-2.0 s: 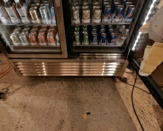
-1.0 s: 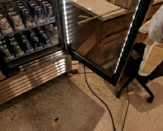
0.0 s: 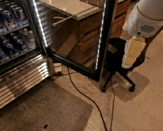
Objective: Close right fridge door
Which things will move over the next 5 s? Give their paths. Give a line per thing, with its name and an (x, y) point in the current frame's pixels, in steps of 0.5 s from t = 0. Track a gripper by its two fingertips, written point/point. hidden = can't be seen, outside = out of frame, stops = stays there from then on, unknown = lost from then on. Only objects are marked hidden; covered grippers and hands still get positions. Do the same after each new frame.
steel-framed glass fridge door: (78, 32) (78, 32) (78, 32) (78, 32) (78, 32) (78, 32) (78, 32) (77, 34) (77, 36) stops
robot gripper: (123, 28)/(124, 67) (123, 28)/(124, 66) (122, 30)/(124, 66) (122, 32)/(124, 66) (121, 40)/(123, 70) (120, 44)/(121, 71) (119, 46)/(120, 70) (117, 52)/(118, 68) (115, 58)/(116, 66) (114, 62)/(115, 64) (114, 62)/(114, 64)

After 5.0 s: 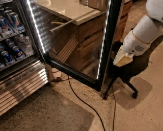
steel-framed glass fridge door: (77, 37) (69, 39) (66, 41) (66, 42) (66, 43) (66, 43) (74, 43) (86, 43) (101, 46) (109, 47) (91, 48)
robot gripper: (114, 62)/(114, 64) (114, 62)/(114, 64) (114, 63)/(115, 65) (114, 63)/(115, 66) (114, 63)/(115, 66) (113, 60)/(114, 63) (115, 57)/(116, 59) (117, 53)/(118, 55) (117, 51)/(118, 54) (117, 53)/(118, 55) (115, 52)/(116, 55)

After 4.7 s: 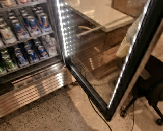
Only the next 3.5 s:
steel-framed glass fridge door: (112, 48) (81, 47) (84, 44) (103, 42) (117, 45) (119, 46) (120, 47) (121, 49)

